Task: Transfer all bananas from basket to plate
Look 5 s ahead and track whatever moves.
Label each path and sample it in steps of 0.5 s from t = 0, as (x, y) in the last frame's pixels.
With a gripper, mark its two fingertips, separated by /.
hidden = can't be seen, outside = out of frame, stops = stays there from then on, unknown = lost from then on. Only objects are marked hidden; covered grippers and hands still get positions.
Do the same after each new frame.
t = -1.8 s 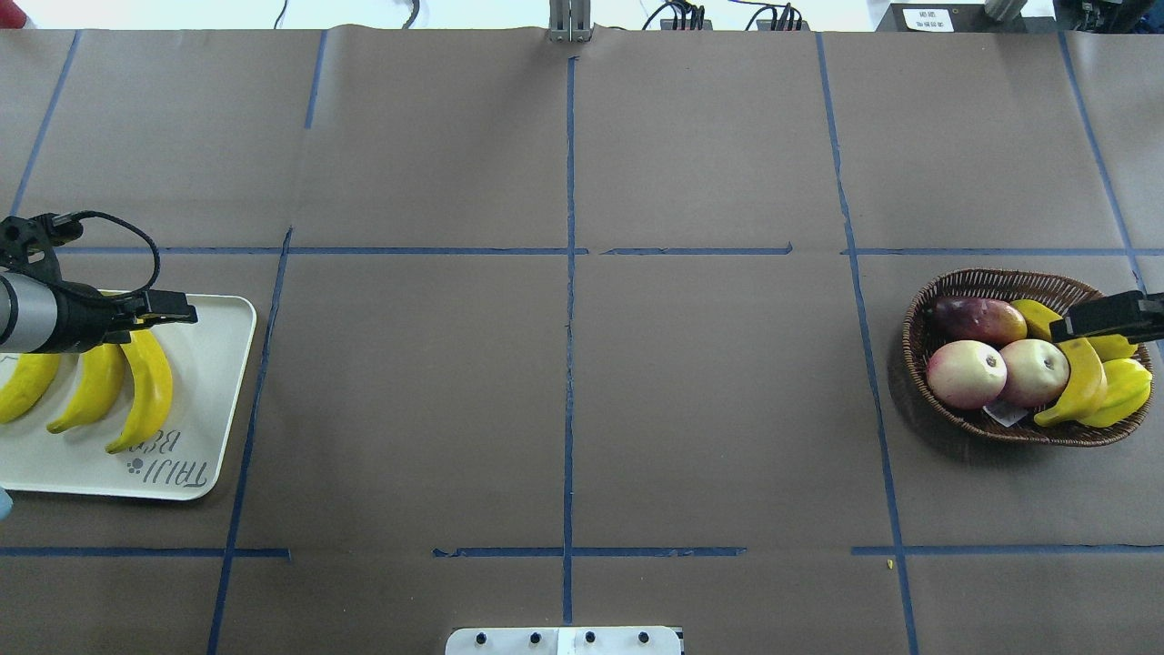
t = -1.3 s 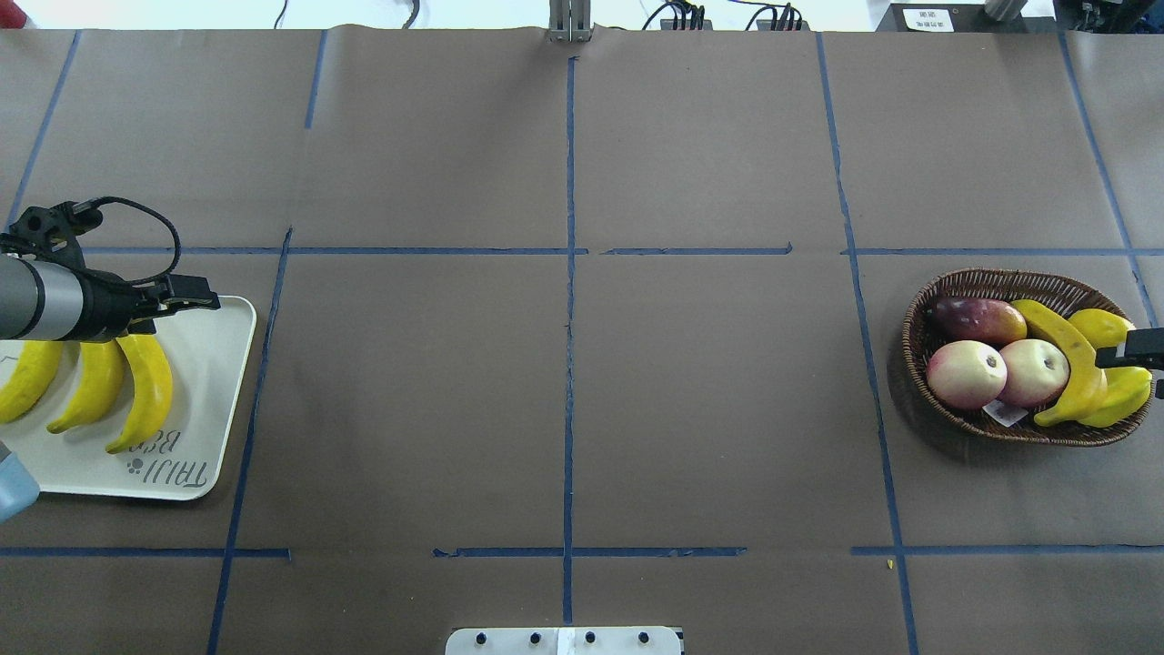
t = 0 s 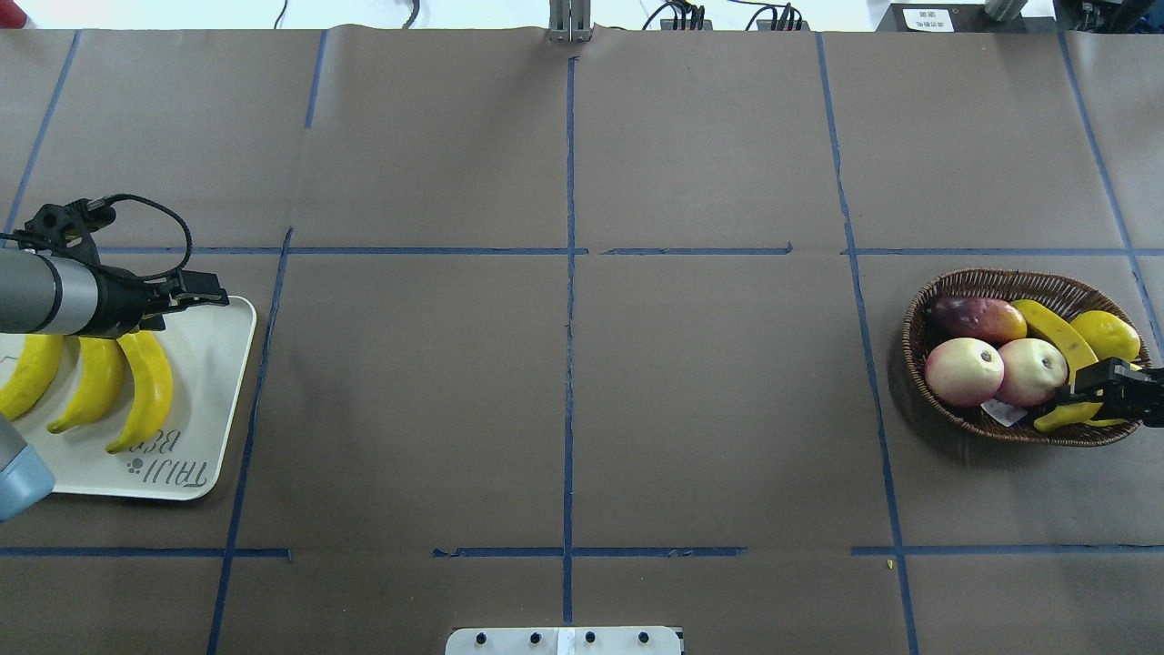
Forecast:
yellow banana: (1075, 364) (1011, 307) (947, 250) (884, 194) (742, 182) (619, 188) (591, 220) stops
robot's left gripper: (163, 320)/(223, 298) (163, 321)/(222, 298) (168, 324)/(227, 302) (182, 320)/(240, 298) (213, 305)/(268, 279) (286, 274)/(333, 231) (397, 246)/(429, 179) (478, 268)/(501, 192) (518, 255)/(525, 172) (558, 265)/(563, 182) (576, 261)/(582, 184)
robot's right gripper: (1056, 395)/(1092, 411) (1073, 379)/(1097, 390) (1073, 296)/(1095, 307) (914, 174)/(938, 185) (747, 142)/(773, 157) (638, 184)/(664, 199) (595, 225)/(622, 239) stops

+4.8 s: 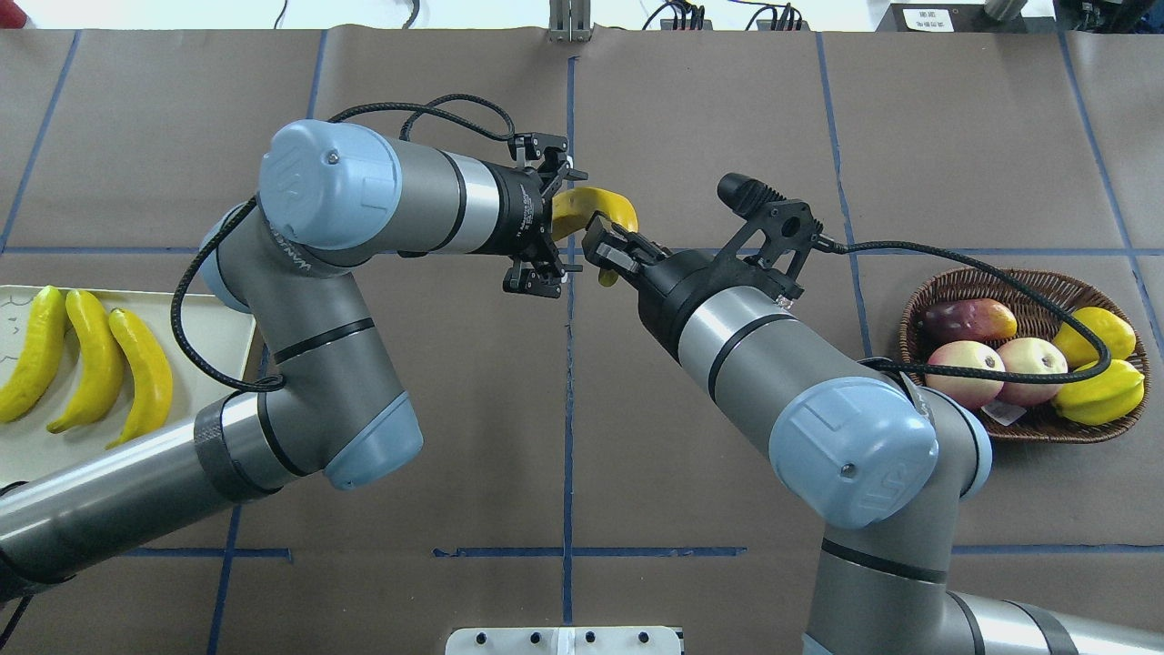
yellow banana: (591, 218) (591, 225) (579, 245) (540, 241) (379, 301) (223, 356) (212, 370) (207, 381) stops
robot's left gripper: (573, 265)/(578, 183) (576, 242)/(582, 200) (562, 229)/(567, 203) (524, 224)/(530, 199) (380, 276)/(396, 257) (234, 331)/(254, 323) (178, 356)/(201, 351) (170, 365)/(206, 357) (155, 366)/(218, 353) (105, 334)/(169, 325) outside
robot's right gripper: (594, 221)/(622, 235) (593, 220)/(621, 234) (579, 216)/(647, 247) (579, 214)/(654, 244) (635, 211)/(717, 224) (757, 174)/(840, 179) (840, 150)/(924, 151) (847, 149)/(930, 150) (862, 144)/(945, 145) (969, 131)/(1056, 121) (1117, 141)/outside

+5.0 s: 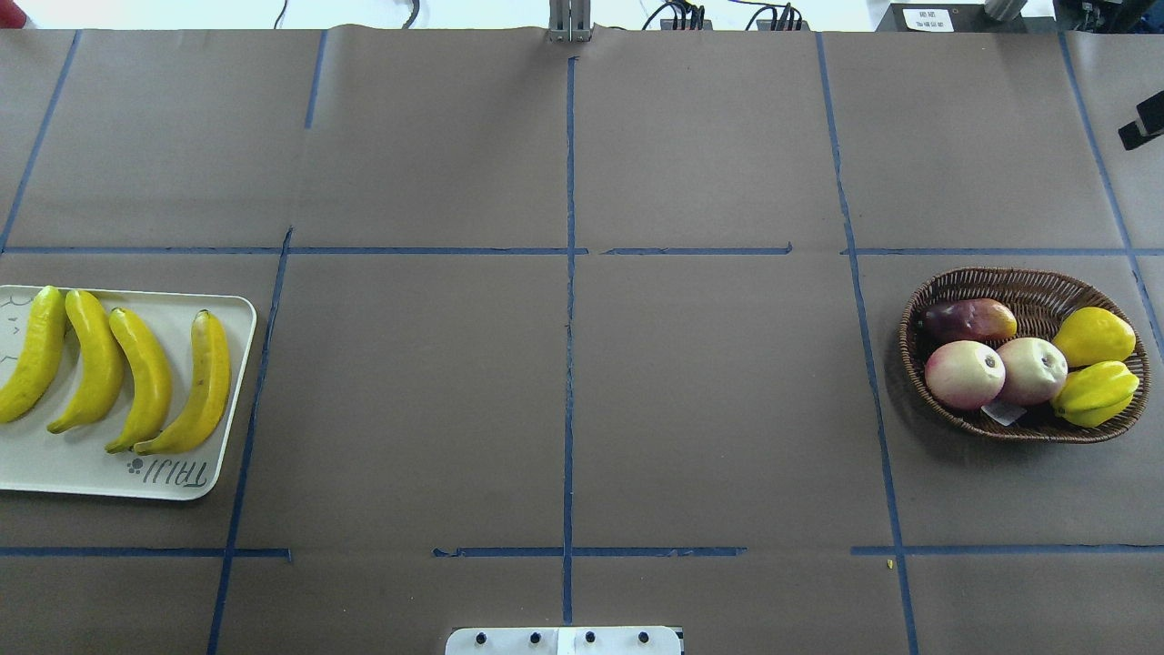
robot's right gripper: (1129, 140)/outside outside outside outside outside outside outside outside outside stops

